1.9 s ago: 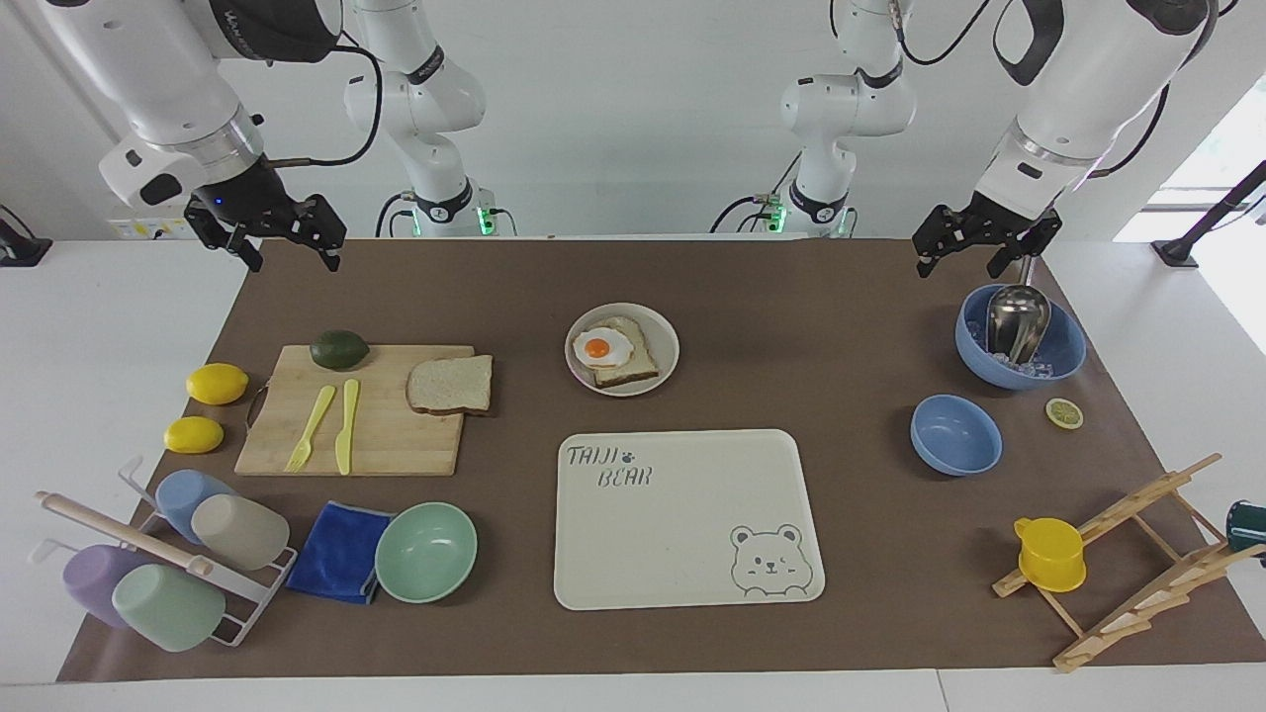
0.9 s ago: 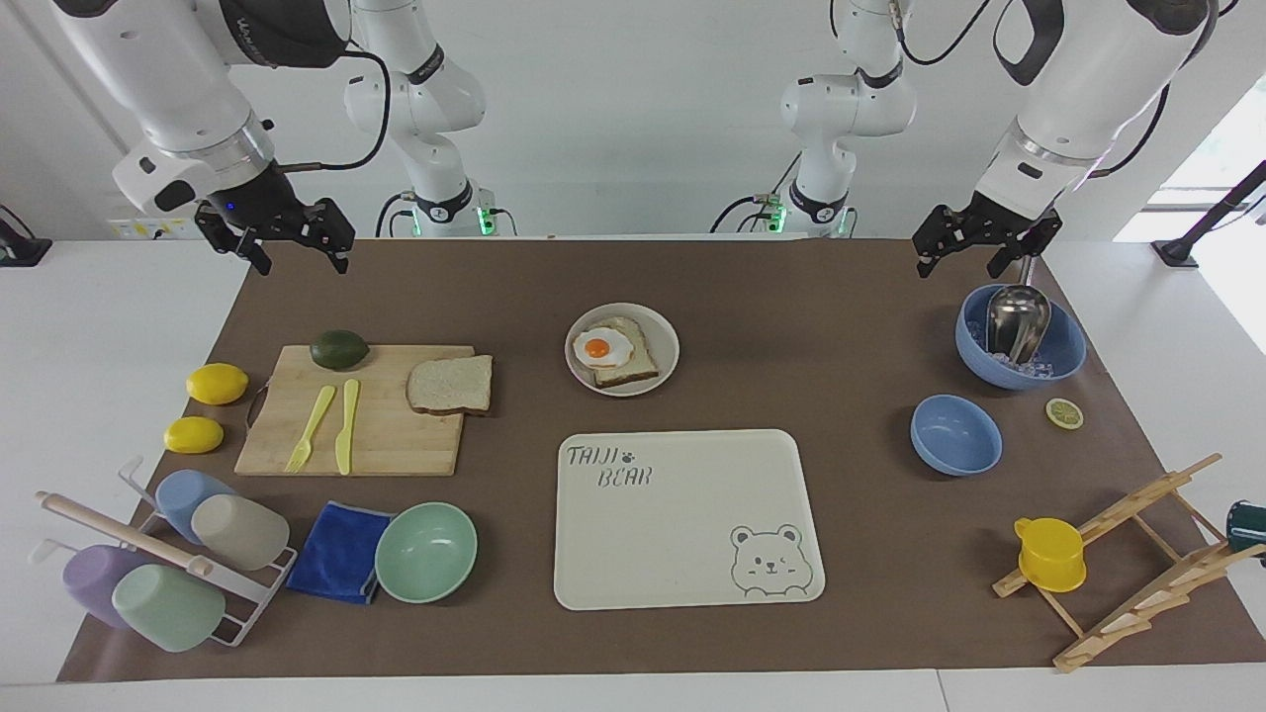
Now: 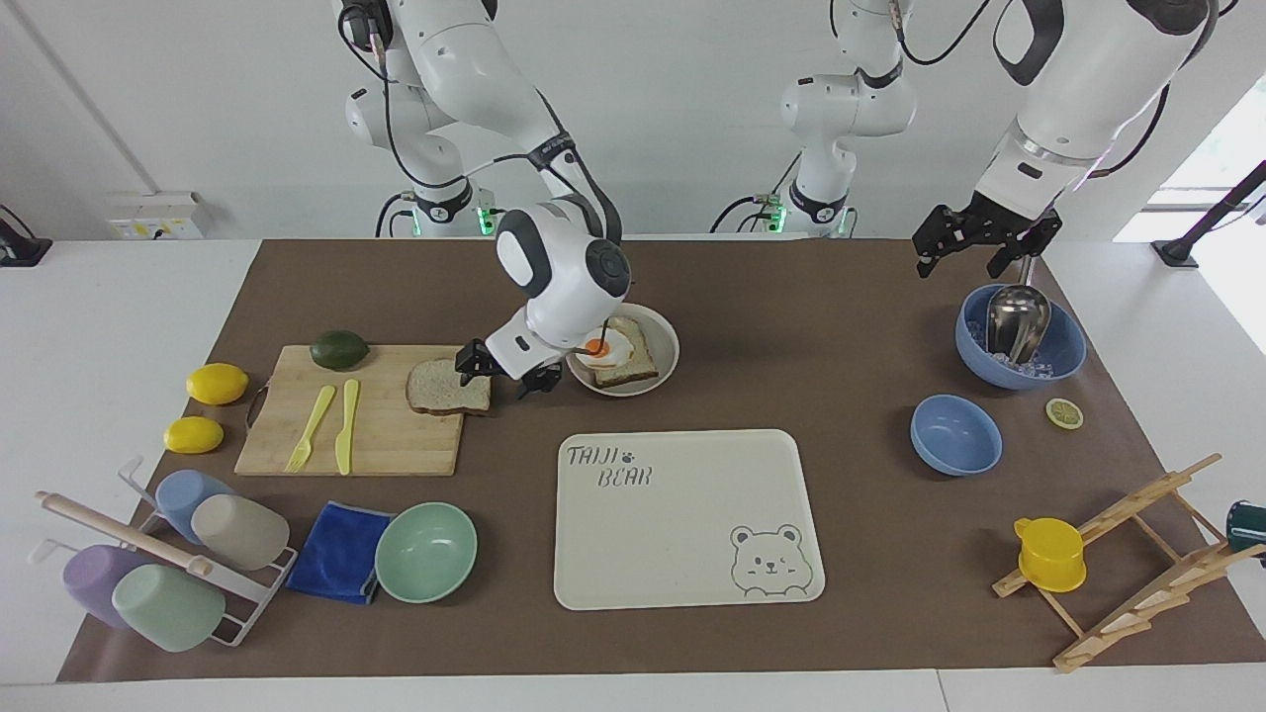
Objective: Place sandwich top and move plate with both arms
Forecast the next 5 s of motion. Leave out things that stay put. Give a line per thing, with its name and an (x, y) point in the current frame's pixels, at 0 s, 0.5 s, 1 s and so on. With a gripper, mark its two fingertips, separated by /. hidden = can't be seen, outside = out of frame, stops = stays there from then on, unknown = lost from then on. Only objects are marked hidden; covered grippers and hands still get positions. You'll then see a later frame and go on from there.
plain bread slice: (451, 384) (451, 384) (451, 384) (450, 384) (448, 380) (496, 331) (540, 313) (592, 334) (598, 336) (603, 338) (619, 341)
robot's right gripper: (462, 382)/(514, 394) (464, 392)/(513, 402) (462, 387)/(504, 395) (460, 381)/(494, 388) (470, 376)/(477, 378) (513, 316)/(518, 318) (582, 308)/(587, 310) (607, 316)/(612, 317) (619, 318)/(624, 318) (618, 323)/(640, 325) (619, 318)/(666, 321)

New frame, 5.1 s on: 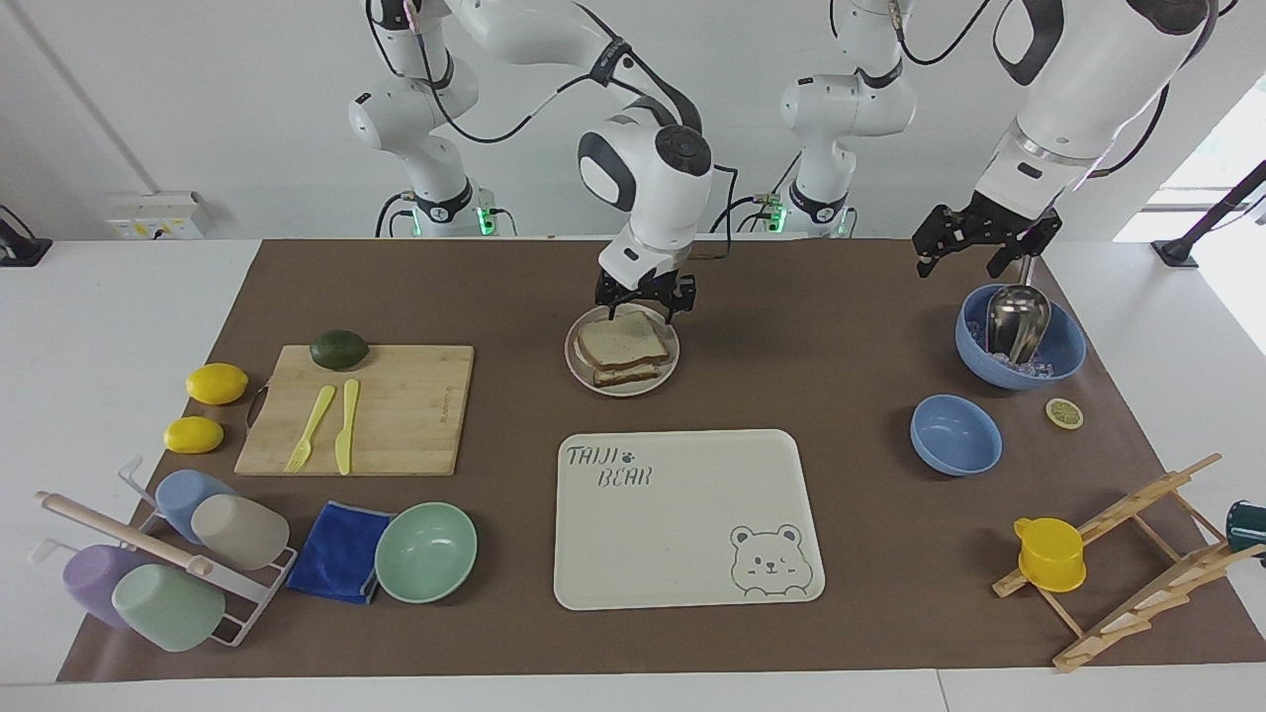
robot's left gripper: (927, 273)/(992, 273) (927, 272)/(991, 272) (927, 271)/(992, 271) (903, 277)/(965, 279) (821, 301)/(879, 305) (738, 336)/(792, 336) (707, 343)/(757, 345) (667, 344)/(711, 344) (665, 344)/(700, 344) (659, 340)/(687, 339) (656, 337)/(683, 337)
robot's right gripper: (613, 318)/(664, 322) (498, 304)/(560, 309) (355, 264)/(419, 274) (318, 267)/(385, 271) (290, 272)/(357, 274) stops

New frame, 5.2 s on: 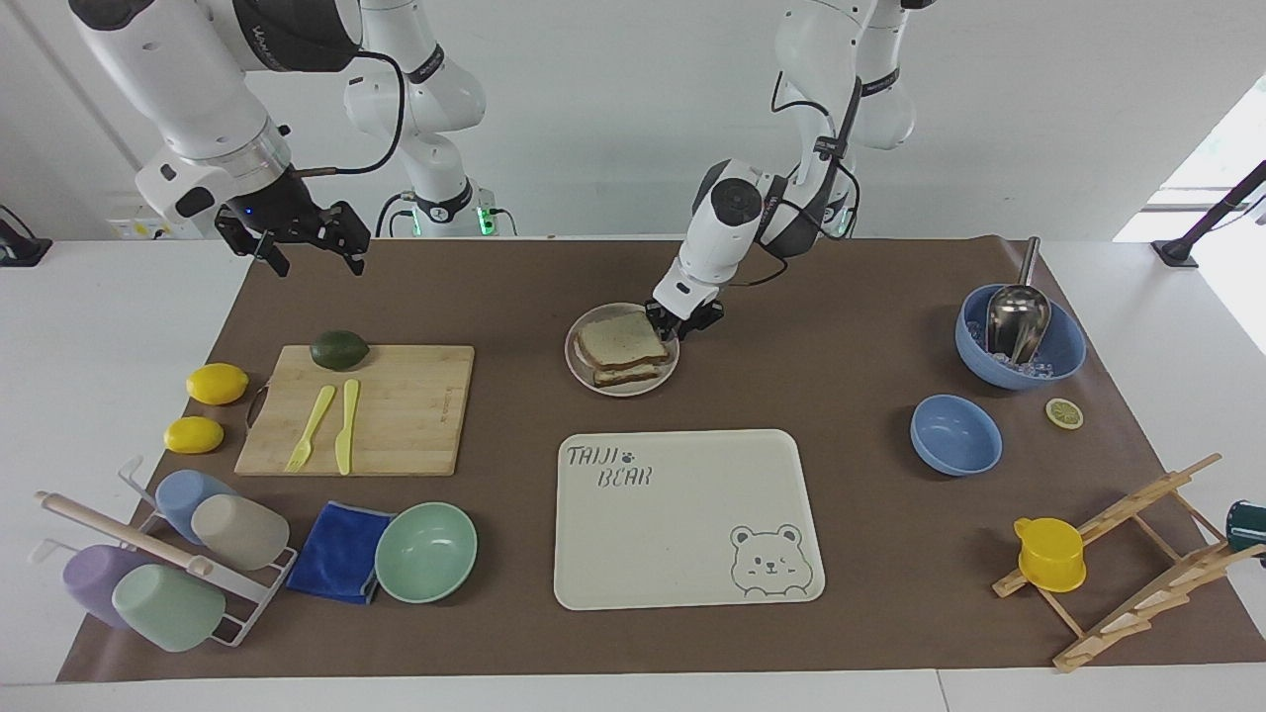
plain bread slice: (623, 342) (620, 339) (623, 340) (647, 357) (671, 404) (681, 481) stops
round white plate: (621, 350) (619, 348) (624, 350) (649, 367) (673, 415) (683, 492) (675, 500) stops
bread slice with fried egg: (619, 352) (616, 349) (620, 351) (646, 371) (671, 419) (679, 497) (671, 504) stops
robot's left gripper: (659, 338)/(677, 338) (665, 339)/(667, 339) (673, 339)/(676, 339) (714, 355)/(716, 355) (758, 409)/(761, 408) (740, 474)/(742, 474) (731, 478)/(733, 477) (728, 482)/(757, 478) (818, 478)/(866, 465) (913, 383)/(969, 370) (949, 288)/(1009, 280)

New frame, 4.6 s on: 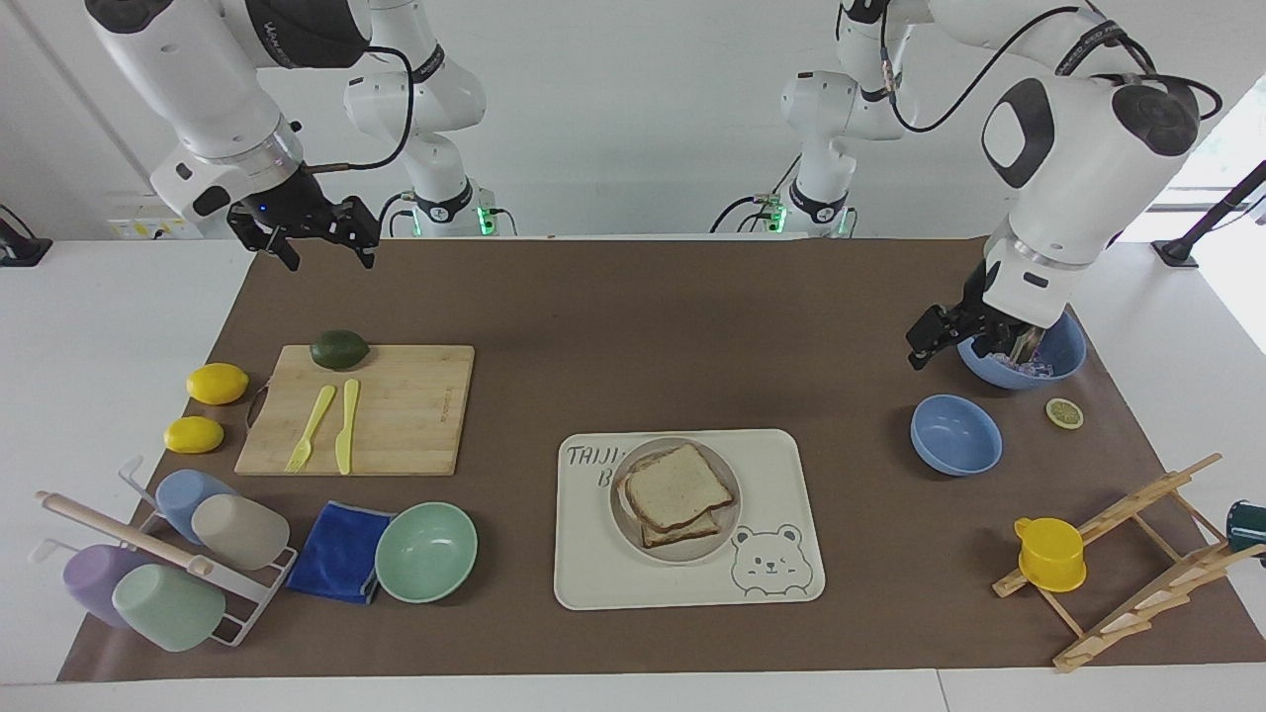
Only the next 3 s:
robot's left gripper: (918, 369)/(975, 357) (948, 281)/(1008, 274) (941, 260)/(1001, 260) (938, 255)/(1000, 255) stops

